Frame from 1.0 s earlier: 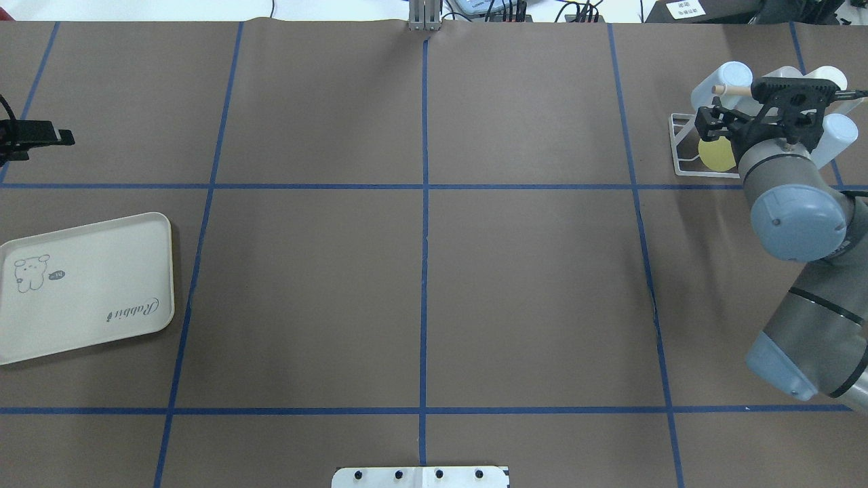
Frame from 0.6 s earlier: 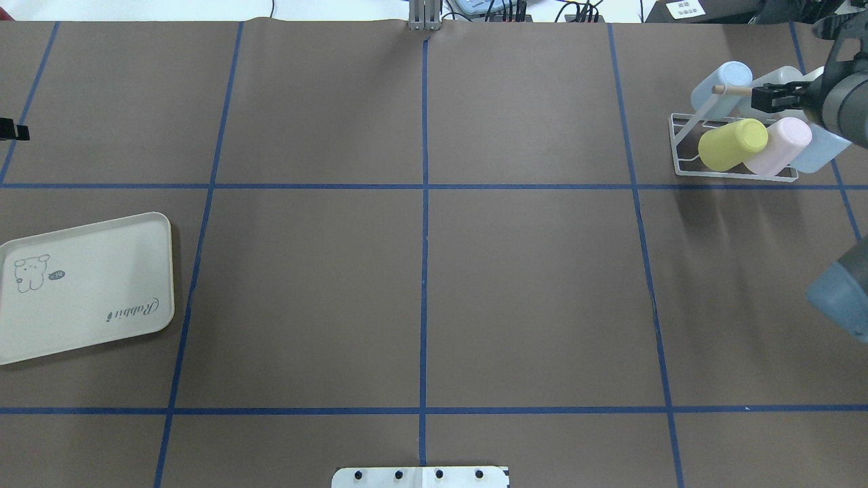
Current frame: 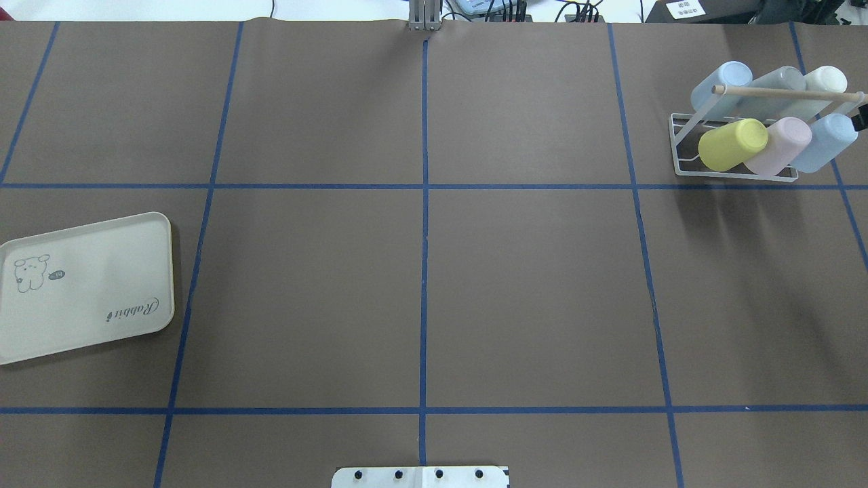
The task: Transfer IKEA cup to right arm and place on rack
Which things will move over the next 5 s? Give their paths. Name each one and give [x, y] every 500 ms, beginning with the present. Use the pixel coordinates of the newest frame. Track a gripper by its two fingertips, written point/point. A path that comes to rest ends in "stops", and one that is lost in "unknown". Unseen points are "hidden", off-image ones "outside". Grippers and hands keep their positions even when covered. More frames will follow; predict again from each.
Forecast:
robot's right gripper: [855, 124]/outside outside outside outside outside outside outside outside outside stops

